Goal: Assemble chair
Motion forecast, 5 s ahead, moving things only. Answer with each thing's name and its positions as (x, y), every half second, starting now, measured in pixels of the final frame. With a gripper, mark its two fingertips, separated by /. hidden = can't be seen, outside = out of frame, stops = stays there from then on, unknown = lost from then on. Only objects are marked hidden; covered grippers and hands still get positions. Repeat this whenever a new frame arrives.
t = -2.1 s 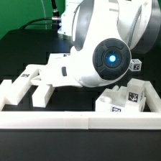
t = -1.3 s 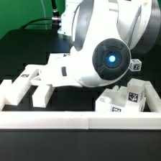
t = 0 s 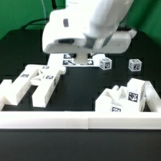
white chair leg: (81, 57) (89, 57) (96, 66) (100, 68) (104, 71) (107, 73) (105, 78) (105, 81) (107, 83) (107, 83) (106, 84)
gripper: (75, 56)/(86, 56) (83, 54)/(95, 54) (91, 59)/(103, 59) (98, 60)/(110, 60) (103, 59)/(117, 58) (100, 62)/(114, 62) (97, 66)/(110, 66) (98, 70)/(112, 70) (100, 72)/(113, 72) (101, 72)/(114, 72) (98, 73)/(111, 73)

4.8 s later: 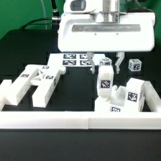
white chair leg: (105, 83) (107, 85) (109, 86) (108, 86) (107, 85) (107, 85) (107, 85) (107, 85) (106, 85) (105, 85) (108, 86)
white chair seat: (119, 102) (120, 103) (121, 103) (122, 103) (122, 103) (122, 103) (122, 103) (121, 103) (120, 103) (120, 103) (123, 103)
white chair leg: (135, 94) (136, 94) (138, 94) (138, 94) (138, 94) (138, 94) (138, 94) (137, 94) (137, 94) (136, 95) (139, 94)
gripper: (98, 73)/(111, 73) (99, 76)/(112, 76) (102, 77)/(115, 77) (95, 78)/(122, 78) (91, 74)/(121, 74) (91, 67)/(122, 66) (95, 70)/(125, 69) (93, 79)/(122, 77) (98, 80)/(111, 79) (98, 80)/(111, 80) (104, 79)/(116, 81)

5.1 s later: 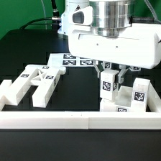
white chair leg: (109, 86) (114, 85) (117, 85) (117, 85) (117, 85) (117, 85) (117, 84) (116, 85) (117, 86) (118, 87) (118, 87)
white chair seat: (124, 103) (128, 101) (130, 100) (130, 100) (130, 100) (130, 100) (129, 100) (129, 100) stops
white chair leg: (140, 94) (146, 90) (148, 88) (148, 88) (148, 88) (148, 88) (147, 88) (147, 89) (148, 89) stops
gripper: (105, 79)/(116, 81) (112, 78)/(120, 82) (115, 78)/(122, 82) (105, 77)/(128, 83) (104, 76)/(133, 78) (103, 78)/(132, 77) (110, 79)/(123, 79) (109, 80)/(122, 81) (109, 79)/(120, 82) (110, 79)/(119, 82) (105, 75)/(132, 81)

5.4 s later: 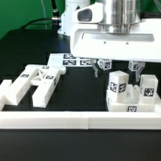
white chair leg: (118, 87) (118, 87) (118, 87) (116, 88) (115, 88) (117, 89) (118, 88) (118, 88) (118, 88) (118, 88) (116, 88)
gripper: (102, 77)/(132, 80) (101, 80)/(130, 79) (102, 82)/(128, 78) (109, 81)/(122, 80) (109, 80)/(123, 81) (114, 80)/(125, 83) (114, 79)/(125, 84) (104, 79)/(130, 84) (101, 81)/(131, 82) (101, 83)/(130, 81) (106, 83)/(123, 81)

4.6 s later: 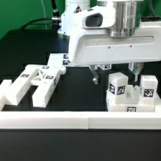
white chair leg: (148, 90) (145, 91) (145, 91) (147, 90) (149, 90) stops
gripper: (101, 83)/(129, 81) (106, 83)/(123, 81) (108, 82)/(122, 82) (109, 81)/(122, 83) (114, 81)/(124, 84) (116, 81)/(123, 85) (117, 81)/(121, 85) (111, 78)/(125, 87) (105, 80)/(129, 87) (101, 82)/(130, 85) (101, 84)/(131, 84)

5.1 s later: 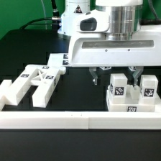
white chair leg: (118, 89) (115, 89) (115, 89) (117, 89) (118, 90) (118, 90) (118, 90) (118, 90) (116, 90) stops
gripper: (101, 84)/(129, 84) (108, 84)/(122, 84) (111, 83)/(123, 86) (116, 83)/(124, 87) (116, 82)/(124, 88) (106, 81)/(130, 89) (103, 83)/(132, 86) (102, 85)/(131, 84) (101, 86)/(126, 84) (108, 85)/(121, 86) (113, 83)/(124, 87)

